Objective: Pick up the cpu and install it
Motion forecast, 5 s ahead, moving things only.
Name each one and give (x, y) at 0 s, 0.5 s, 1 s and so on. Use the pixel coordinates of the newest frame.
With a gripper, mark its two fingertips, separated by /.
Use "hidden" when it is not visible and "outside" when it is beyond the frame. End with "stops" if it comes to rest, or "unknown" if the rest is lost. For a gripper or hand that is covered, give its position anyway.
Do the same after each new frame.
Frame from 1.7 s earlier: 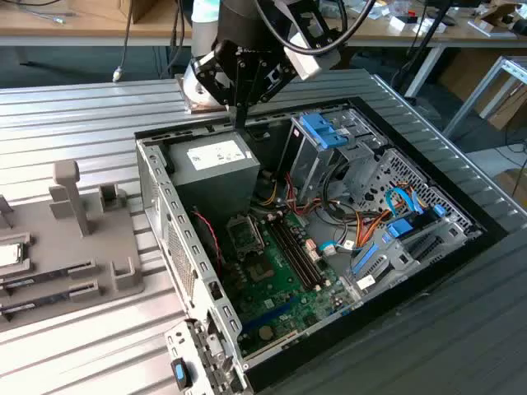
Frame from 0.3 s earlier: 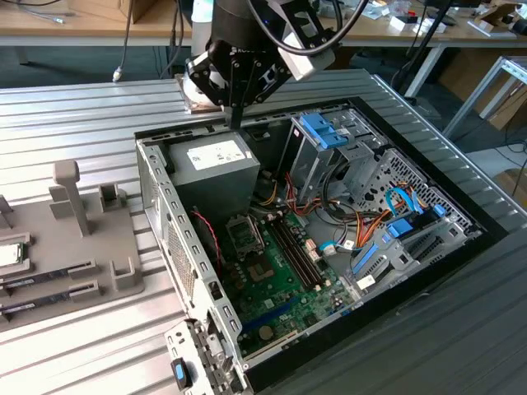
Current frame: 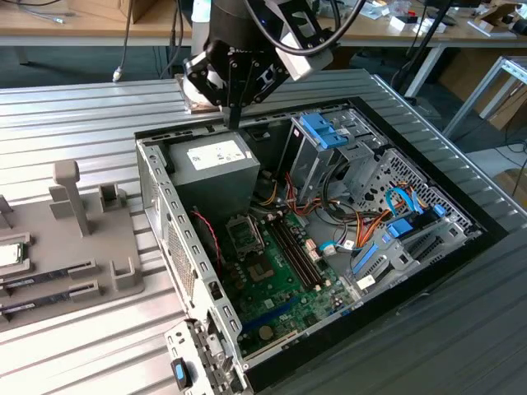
gripper: (231, 125)/(231, 125) (229, 125)/(229, 125) (227, 125)/(227, 125) (225, 125)/(225, 125) (224, 126)/(224, 126) (224, 126)/(223, 126) (223, 126)/(222, 126) (222, 126)/(221, 126) (220, 126)/(220, 126) stops

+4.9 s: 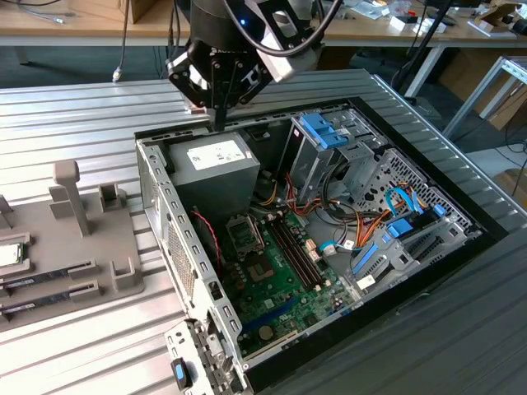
gripper: (218, 126)/(217, 126) (216, 127)/(215, 127) (214, 127)/(214, 127) (212, 127)/(211, 127) (209, 127)/(209, 127) (206, 128)/(206, 128) (203, 128)/(203, 128) (201, 128)/(200, 128) (197, 129)/(197, 129) (195, 129)/(195, 129) (192, 130)/(192, 130)

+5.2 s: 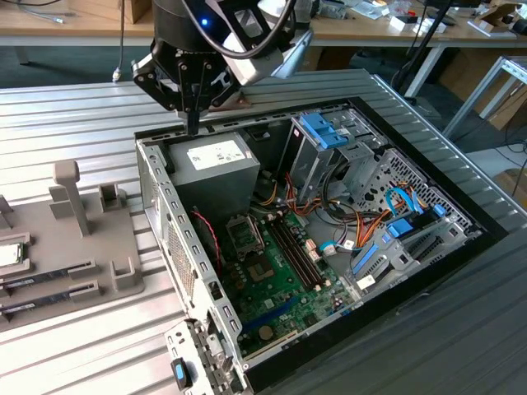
gripper: (191, 130)/(190, 130) (186, 130)/(186, 130) (182, 131)/(182, 131) (176, 131)/(176, 131) (172, 132)/(172, 132) (167, 133)/(167, 133) (163, 133)/(163, 133) (159, 134)/(158, 134) (154, 134)/(153, 134) (149, 135)/(149, 135) (145, 135)/(144, 135)

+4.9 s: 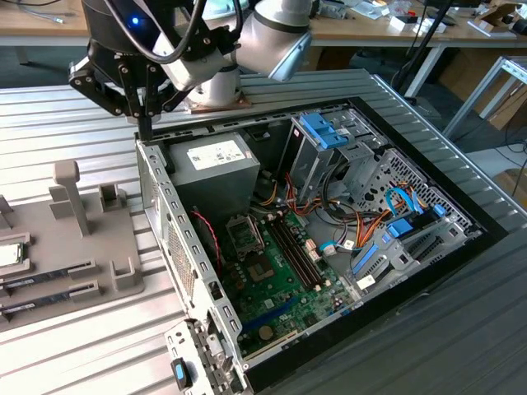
gripper: (146, 135)/(145, 135) (142, 136)/(141, 136) (138, 136)/(137, 136) (133, 137)/(133, 137) (127, 138)/(127, 138) (122, 138)/(121, 138) (117, 139)/(116, 139) (112, 139)/(111, 140) (109, 140)/(108, 140) (104, 140)/(103, 141) (99, 141)/(99, 141)

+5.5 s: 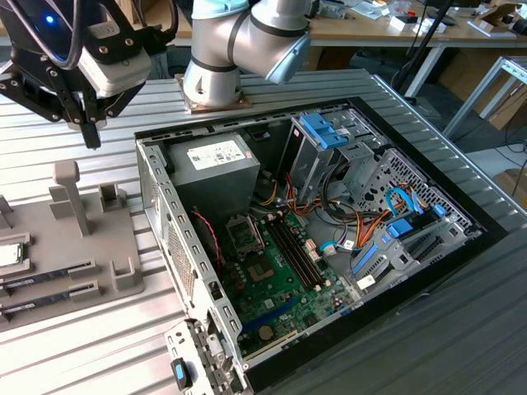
gripper: (93, 142)/(92, 142) (84, 143)/(83, 143) (77, 144)/(77, 144) (71, 145)/(70, 145) (66, 145)/(66, 145) (62, 146)/(61, 146) (52, 147)/(52, 147) (47, 148)/(46, 148) (43, 149)/(43, 149) stops

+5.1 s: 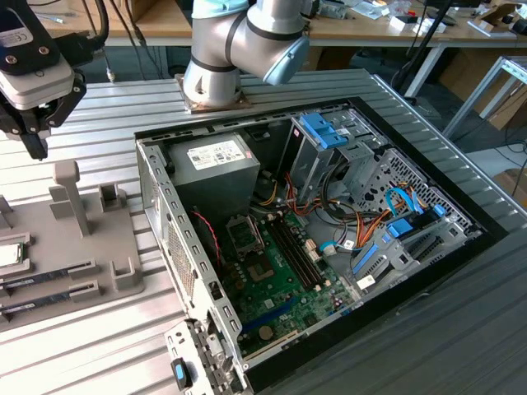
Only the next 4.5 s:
gripper: (40, 152)/(40, 152) (39, 153)/(39, 153) (37, 155)/(37, 155) (36, 156)/(35, 156) (33, 158)/(33, 158) (31, 160)/(31, 160) (29, 162)/(29, 162) (27, 164)/(26, 164) (25, 165)/(24, 165) (23, 167)/(22, 167)

